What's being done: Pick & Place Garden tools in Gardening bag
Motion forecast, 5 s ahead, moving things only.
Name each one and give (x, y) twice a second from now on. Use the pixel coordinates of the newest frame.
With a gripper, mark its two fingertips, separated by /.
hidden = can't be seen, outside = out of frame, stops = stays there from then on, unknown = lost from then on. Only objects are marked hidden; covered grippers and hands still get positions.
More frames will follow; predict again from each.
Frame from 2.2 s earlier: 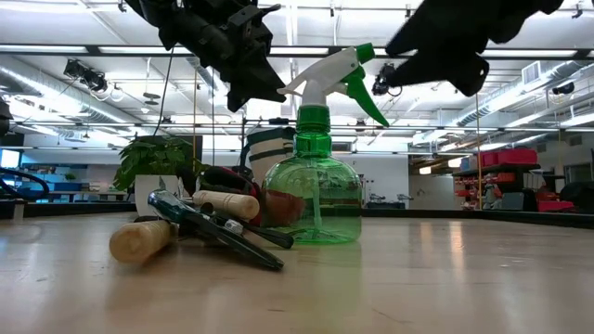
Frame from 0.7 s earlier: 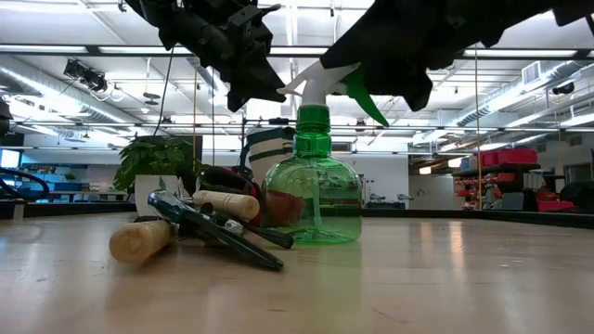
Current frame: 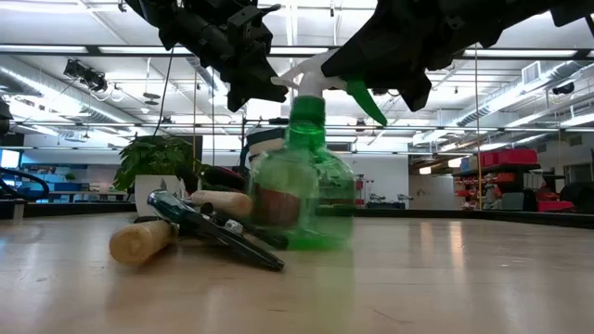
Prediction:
green spray bottle: (307, 161) (308, 144) (317, 119) (326, 94) (325, 71) (327, 64) (316, 70) (303, 80) (294, 95) (287, 108) (287, 116)
robot's left gripper: (284, 99)/(286, 91) (284, 99)/(286, 92) (284, 99)/(286, 92) (284, 99)/(286, 92) (285, 98)/(286, 91) (285, 101)/(287, 94) (284, 103)/(287, 96) (282, 107)/(285, 102) (270, 120)/(273, 116) stops
robot's right gripper: (325, 77)/(327, 85) (326, 81)/(327, 86) (334, 64)/(336, 68) (348, 36)/(349, 39) (343, 30)/(344, 33) (344, 25)/(346, 27) (330, 40)/(332, 42) (314, 42)/(315, 45) (296, 63)/(298, 65) (296, 78)/(298, 80) (293, 87)/(295, 88)

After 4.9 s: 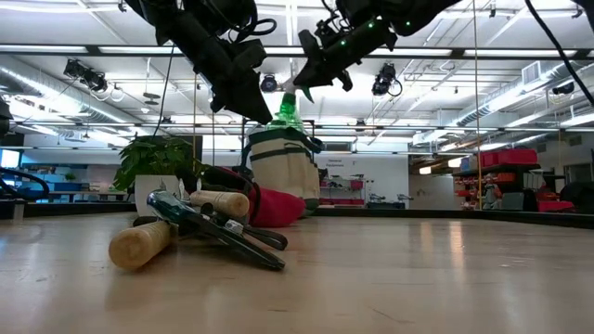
green spray bottle: (287, 114) (287, 122) (291, 129) (294, 133) (293, 143) (291, 152) hidden hidden hidden hidden hidden
canvas gardening bag with green trim: (282, 173) (284, 173) (288, 173) (291, 173) (291, 175) stops
robot's right gripper: (294, 85)/(296, 86) (294, 93)/(296, 94) (297, 98)/(299, 99) (300, 102)/(302, 104) (294, 119)/(297, 120) (293, 128)/(295, 130) (298, 147)/(300, 148) (296, 147)/(300, 149) (295, 147)/(301, 151) (293, 143)/(303, 149) (295, 133)/(306, 140)

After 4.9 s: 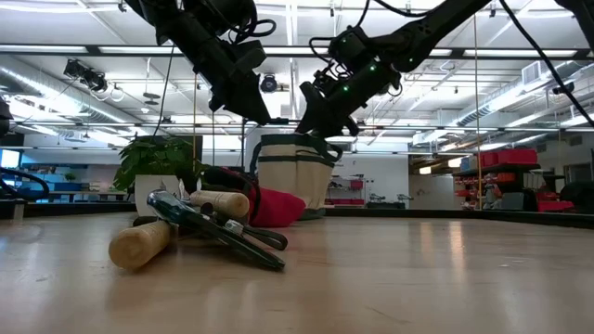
wooden-handled hand rake: (207, 203) (207, 203) (207, 203) (207, 203) (207, 203) (208, 204) (210, 203) (213, 203) (208, 202) (196, 202) (195, 200)
robot's left gripper: (266, 123)/(269, 120) (266, 123)/(269, 120) (267, 122)/(270, 119) (258, 118)/(259, 111) (221, 136)/(221, 131) (214, 164)/(215, 161) (213, 199)/(214, 197) (214, 222)/(215, 221) (219, 224)/(219, 224) (221, 204)/(222, 204) (225, 184)/(226, 184)
robot's right gripper: (295, 134)/(306, 141) (299, 117)/(310, 124) (300, 114)/(310, 121) (305, 112)/(315, 119) stops

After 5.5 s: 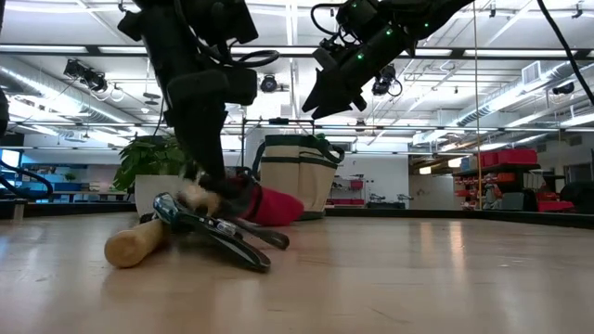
red and black gardening gloves: (241, 199) (240, 199) (239, 200) (238, 201) (239, 185) (234, 159) (230, 134) (229, 111) (229, 96) stops
wooden-handled hand rake: (194, 198) (195, 200) (195, 202) (196, 204) (192, 204) (186, 205) stops
wooden-handled trowel: (147, 238) (134, 235) (121, 232) (108, 229) (108, 229) (110, 230) stops
robot's left gripper: (220, 180)/(221, 179) (221, 180)/(223, 178) (214, 199)/(215, 200) (214, 199)/(214, 199) (226, 156)/(226, 156) (229, 119)/(229, 119) (227, 94)/(227, 94) (238, 67)/(238, 67) (234, 64)/(234, 64) stops
robot's right gripper: (303, 111)/(312, 118) (303, 111)/(312, 118) (303, 111)/(312, 118) (303, 111)/(313, 118) (303, 111)/(313, 118) (303, 111)/(313, 118) (304, 111)/(313, 118) (294, 91)/(298, 104) (282, 64)/(284, 82) (272, 57)/(275, 73) (265, 60)/(269, 75)

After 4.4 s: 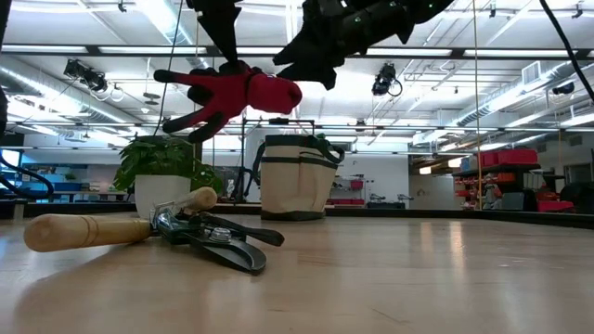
red and black gardening gloves: (229, 96) (230, 95) (231, 94) (228, 93) (225, 92) (217, 83) (209, 75) (202, 68) (203, 67) (222, 68) (245, 70)
robot's left gripper: (234, 63)/(234, 63) (236, 62)/(236, 62) (236, 62)/(236, 62) (238, 62)/(238, 62) (240, 62)/(240, 62) (241, 61)/(241, 61) (241, 61)/(241, 61) (241, 61)/(241, 61) (241, 59)/(241, 59) (228, 27)/(229, 28) (209, 28)/(211, 29)
robot's right gripper: (275, 63)/(278, 78) (266, 53)/(269, 69) (260, 63)/(264, 78) (250, 68)/(255, 83) (243, 66)/(248, 81) (231, 67)/(237, 82) (231, 69)/(237, 81) (234, 75)/(234, 76) (234, 74)/(234, 74) (241, 80)/(241, 80) (268, 77)/(268, 77)

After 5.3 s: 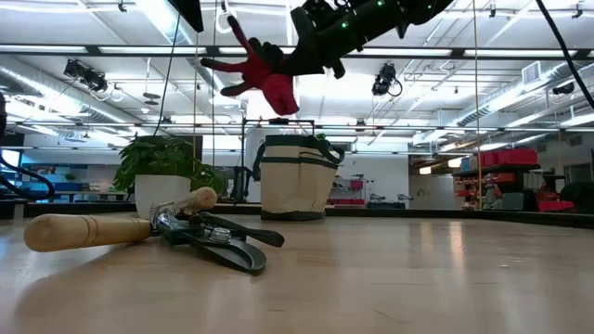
red and black gardening gloves: (259, 71) (279, 80) (297, 72) (302, 77) (293, 97) (291, 110) (289, 121) (286, 124) (283, 127) (281, 135) (280, 144)
robot's right gripper: (280, 74)/(280, 74) (297, 85)/(297, 85) (314, 71)/(314, 71) (319, 86)/(319, 86) (312, 102)/(312, 102) (309, 117)/(309, 117) (304, 129)/(304, 129) (302, 133)/(302, 134) (298, 132)/(301, 134) (295, 129)/(303, 133) (293, 125)/(305, 132)

